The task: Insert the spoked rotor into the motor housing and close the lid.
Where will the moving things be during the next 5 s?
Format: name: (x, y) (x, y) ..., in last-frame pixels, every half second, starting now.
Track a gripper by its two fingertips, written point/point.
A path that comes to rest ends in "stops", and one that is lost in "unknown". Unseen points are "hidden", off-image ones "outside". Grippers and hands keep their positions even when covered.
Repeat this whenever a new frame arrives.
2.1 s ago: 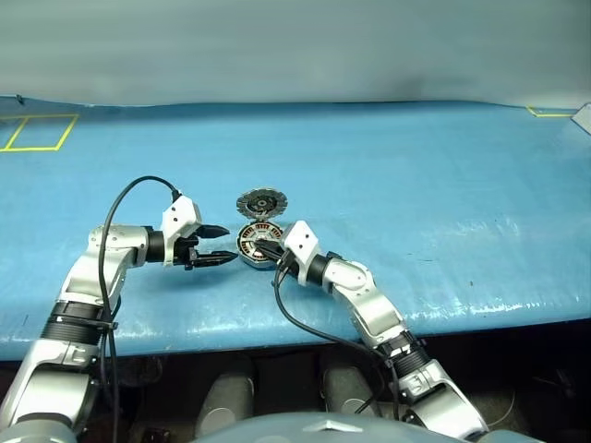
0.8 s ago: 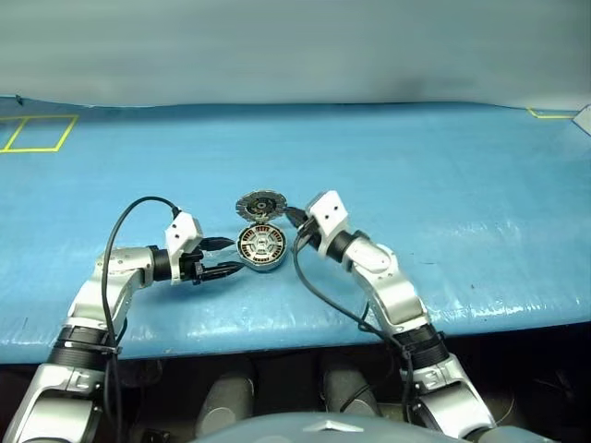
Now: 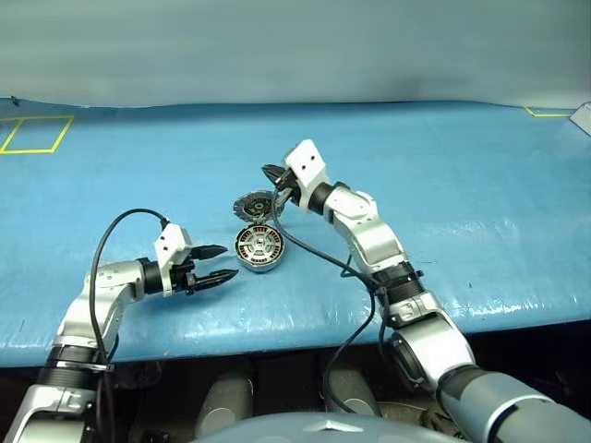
round silver motor lid: (261, 203) (258, 213) (256, 230) (256, 245) stops
left gripper: (228, 249)/(238, 271) (226, 251)/(237, 273) (224, 248)/(235, 270) (222, 244)/(234, 266) (225, 243)/(237, 265) (230, 244)/(242, 265) (228, 242)/(240, 264) (221, 239)/(234, 261) (217, 236)/(230, 258) (221, 233)/(231, 249) (231, 234)/(236, 239)
right gripper: (261, 168)/(265, 165) (249, 188)/(253, 184) (247, 214)/(250, 210) (244, 237)/(248, 233) (247, 238)/(251, 233) (246, 243)/(262, 225) (244, 247)/(265, 222) (242, 247)/(261, 225) stops

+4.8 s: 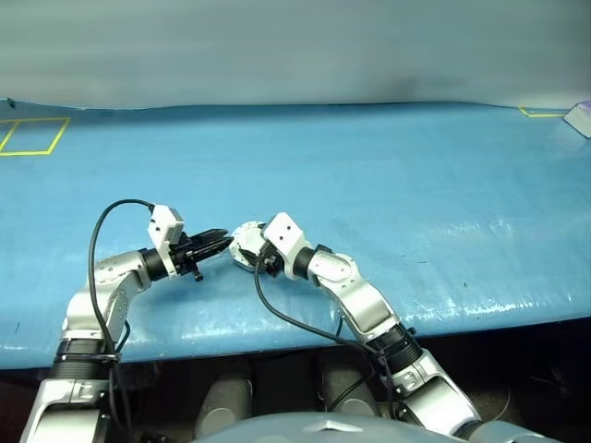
round silver motor housing: (254, 247) (255, 247) (257, 247) (260, 247) (260, 247) (260, 247) (258, 247) (257, 247) (257, 246) (257, 246) (262, 227)
round silver motor lid: (253, 244) (255, 244) (257, 245) (260, 244) (260, 244) (260, 244) (258, 244) (257, 243) (256, 243) (256, 243) (261, 224)
left gripper: (228, 231)/(234, 238) (236, 238)/(239, 241) (239, 246)/(242, 249) (238, 243)/(241, 246) (238, 243)/(241, 246) (238, 244)/(241, 246) (237, 243)/(240, 246) (236, 243)/(239, 245) (235, 242)/(238, 244) (235, 242)/(237, 244) (243, 225)/(244, 229)
right gripper: (238, 248)/(257, 225) (239, 248)/(258, 225) (240, 248)/(260, 226) (245, 247)/(265, 226) (254, 226)/(282, 209) (282, 237)/(306, 237) (278, 242)/(283, 238) (275, 244)/(272, 238) (275, 244)/(272, 239) (274, 245)/(272, 239) (281, 228)/(278, 221)

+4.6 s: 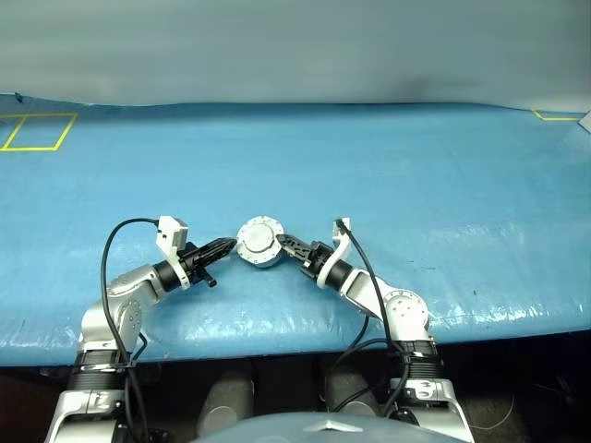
round silver motor housing: (261, 242) (262, 223) (263, 205) (256, 196) (249, 204) (242, 206) (220, 206) (175, 208) (148, 218) (120, 229) (114, 232)
round silver motor lid: (260, 239) (261, 220) (262, 201) (255, 194) (248, 201) (242, 203) (220, 205) (175, 205) (146, 215) (117, 224) (112, 227)
left gripper: (235, 239)/(237, 241) (245, 221)/(245, 226) (254, 204)/(253, 212) (259, 189)/(257, 199) (262, 190)/(259, 200) (254, 192)/(252, 201) (229, 191)/(228, 200) (162, 193)/(171, 191) (108, 204)/(128, 189) (54, 215)/(85, 186) (169, 175)/(203, 185)
right gripper: (279, 242)/(276, 235) (281, 225)/(279, 217) (284, 208)/(281, 199) (279, 200)/(276, 191) (273, 206)/(269, 197) (272, 207)/(269, 198) (276, 205)/(273, 197) (268, 221)/(289, 219) (263, 228)/(285, 222) (259, 235)/(282, 225) (281, 219)/(305, 204)

